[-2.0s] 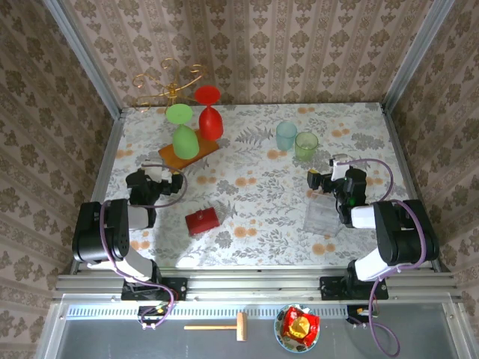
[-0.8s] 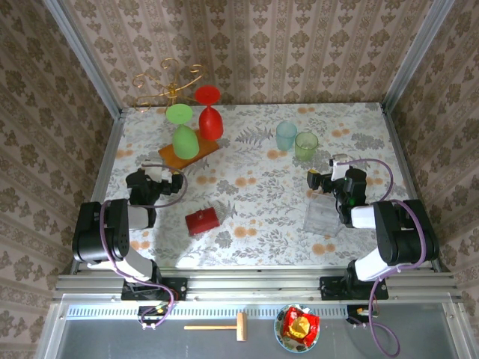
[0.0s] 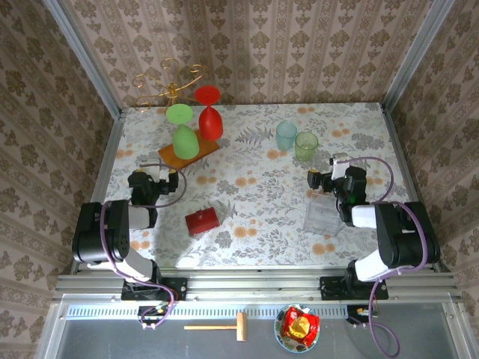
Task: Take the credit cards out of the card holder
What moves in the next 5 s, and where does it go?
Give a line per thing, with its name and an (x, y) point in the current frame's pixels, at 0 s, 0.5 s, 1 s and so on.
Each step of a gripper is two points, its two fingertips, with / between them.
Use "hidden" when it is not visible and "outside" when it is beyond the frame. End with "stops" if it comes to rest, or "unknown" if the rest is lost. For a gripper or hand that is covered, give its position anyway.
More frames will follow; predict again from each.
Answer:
clear plastic tray: (323, 215) (323, 215) (323, 215) (323, 215) (323, 215) (323, 215) (323, 215) (316, 211) (301, 201) (289, 193) (277, 184)
robot's left gripper: (146, 170)/(172, 171) (137, 160)/(165, 158) (144, 163)/(173, 161) (142, 172)/(171, 172) (131, 173)/(161, 172) (127, 173)/(158, 171) (128, 173)/(159, 171) (129, 173)/(159, 171) (131, 172)/(160, 170) stops
robot's right gripper: (312, 169)/(336, 166) (323, 153)/(347, 154) (313, 177)/(329, 180) (314, 192)/(322, 194) (310, 196)/(316, 198) (310, 197)/(314, 198) (309, 198)/(312, 199) (309, 199)/(309, 199) (278, 178)/(278, 178) (259, 165)/(259, 165) (257, 166)/(257, 166)

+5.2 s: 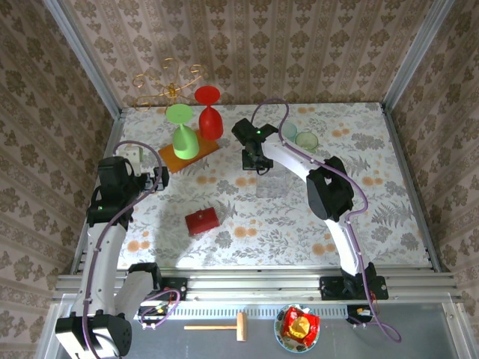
robot's left gripper: (133, 172)/(162, 170) (133, 172)/(162, 170) (133, 172)/(162, 170) (152, 177)/(180, 177) (174, 208)/(199, 205) (176, 216)/(200, 211) (183, 227)/(202, 219) (189, 234)/(203, 226) (190, 240)/(203, 231) (191, 236)/(202, 229) (192, 230)/(204, 225)
robot's right gripper: (257, 166)/(257, 166) (255, 165)/(255, 165) (252, 165)/(254, 165) (249, 162)/(254, 162) (249, 181)/(255, 181) (237, 199)/(243, 197) (215, 210)/(222, 208) (200, 202)/(206, 199) (202, 211)/(207, 209) (217, 225)/(223, 223) (224, 224)/(229, 223)

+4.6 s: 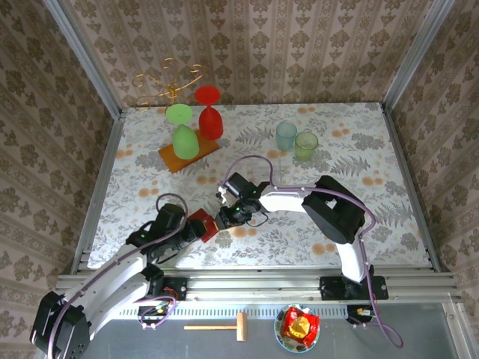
red card holder: (203, 225) (209, 224) (216, 222) (226, 226) (241, 227) (251, 227) stops
robot's left gripper: (191, 236)/(203, 229) (193, 227)/(205, 222) (204, 221)/(214, 218) (214, 221)/(222, 218) (232, 222)/(239, 219) (242, 220)/(249, 218) (233, 217)/(240, 214) (222, 214)/(230, 211) (219, 216)/(227, 213) stops
robot's right gripper: (218, 228)/(223, 226) (225, 218)/(231, 218) (225, 214)/(232, 215) (230, 219)/(236, 221) (248, 225)/(254, 226) (256, 221)/(263, 222) (264, 217)/(271, 218) (254, 222)/(262, 222) (250, 224)/(257, 224) stops

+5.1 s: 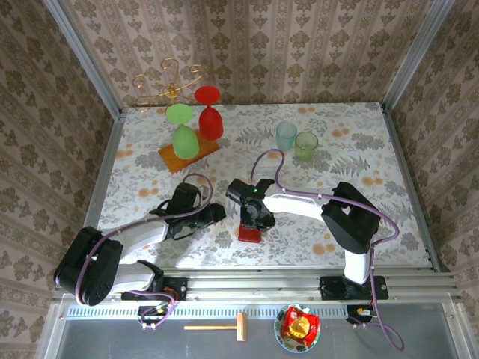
robot's left gripper: (217, 217)/(225, 214) (218, 218)/(225, 214) (228, 213)/(236, 210) (233, 210)/(241, 206) (234, 208)/(242, 205) (234, 208)/(242, 205) (227, 202)/(235, 199) (219, 204)/(226, 200) (221, 208)/(228, 205) (238, 207)/(244, 206) (245, 211)/(249, 210)
robot's right gripper: (253, 226)/(257, 226) (254, 225)/(257, 226) (256, 225)/(257, 225) (258, 222)/(259, 223) (265, 226)/(270, 227) (269, 225)/(270, 226) (262, 213)/(262, 213) (248, 212)/(248, 212) (250, 213)/(250, 213) (275, 214)/(276, 214) (285, 224)/(285, 224)

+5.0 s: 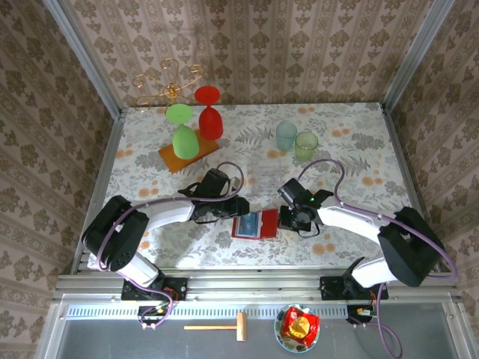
robot's left gripper: (245, 211)/(249, 210) (245, 210)/(250, 209) (248, 210)/(252, 209) (250, 210)/(255, 209) (251, 209)/(255, 208) (234, 205)/(238, 204) (229, 215)/(233, 214) (227, 216)/(232, 214) (228, 216)/(233, 215) (231, 220)/(235, 219) (228, 224)/(232, 223)
robot's right gripper: (285, 225)/(285, 225) (277, 226)/(277, 226) (273, 225)/(273, 225) (277, 220)/(284, 221) (272, 209)/(277, 210) (254, 218)/(259, 218) (261, 223)/(266, 223) (261, 221)/(266, 221) (253, 212)/(259, 212) (248, 217)/(252, 218) (245, 218)/(250, 220)

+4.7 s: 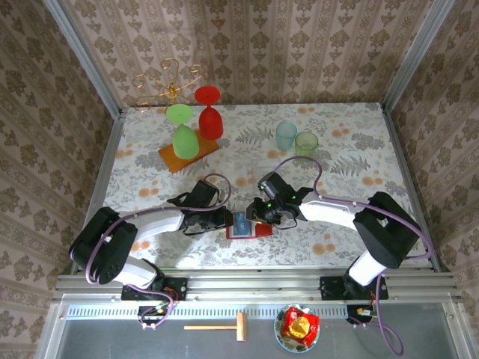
robot's left gripper: (229, 223)/(232, 222) (228, 224)/(232, 223) (228, 224)/(231, 223) (228, 224)/(231, 223) (229, 219)/(232, 218) (234, 221)/(236, 221) (234, 224)/(236, 223) (234, 224)/(235, 223) (233, 222)/(235, 222) (239, 220)/(241, 220) (237, 223)/(239, 223)

